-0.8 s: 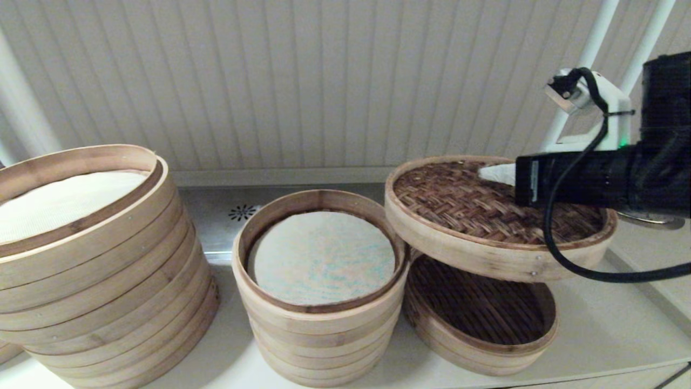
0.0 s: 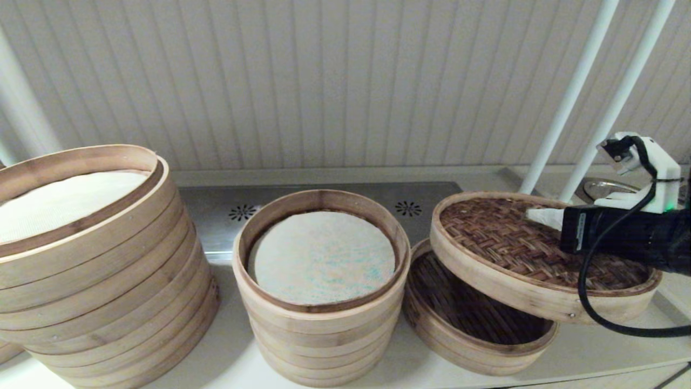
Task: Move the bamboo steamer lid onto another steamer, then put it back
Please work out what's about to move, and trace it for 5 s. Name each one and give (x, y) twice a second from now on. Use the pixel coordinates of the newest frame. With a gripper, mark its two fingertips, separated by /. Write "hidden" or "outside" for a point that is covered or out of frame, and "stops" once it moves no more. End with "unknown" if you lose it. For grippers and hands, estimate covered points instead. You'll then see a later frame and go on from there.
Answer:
woven bamboo steamer lid: (544, 257) (530, 264) (516, 270) (503, 277) (498, 285) (493, 288) (488, 287) stops
robot's right gripper: (525, 211)/(527, 211) (513, 228)/(514, 228) (503, 236)/(504, 236) (492, 239)/(494, 239) (490, 253)/(491, 253) (486, 262)/(487, 262) (479, 256)/(481, 255) (477, 259)/(478, 259) (472, 259)/(492, 256) (490, 247)/(529, 241) (582, 264)/(592, 262)

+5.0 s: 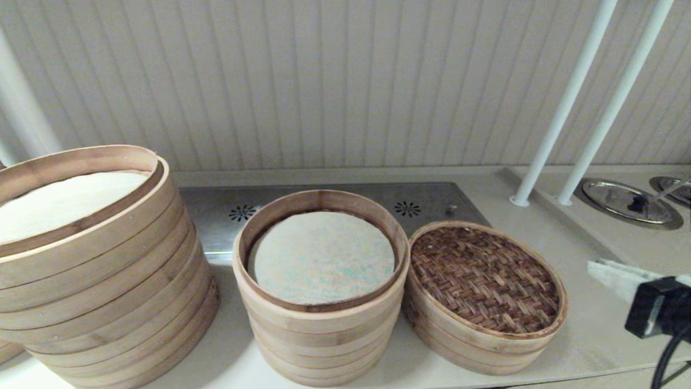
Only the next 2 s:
robot's right gripper: (582, 264)/(592, 262) (688, 312)/outside outside outside outside

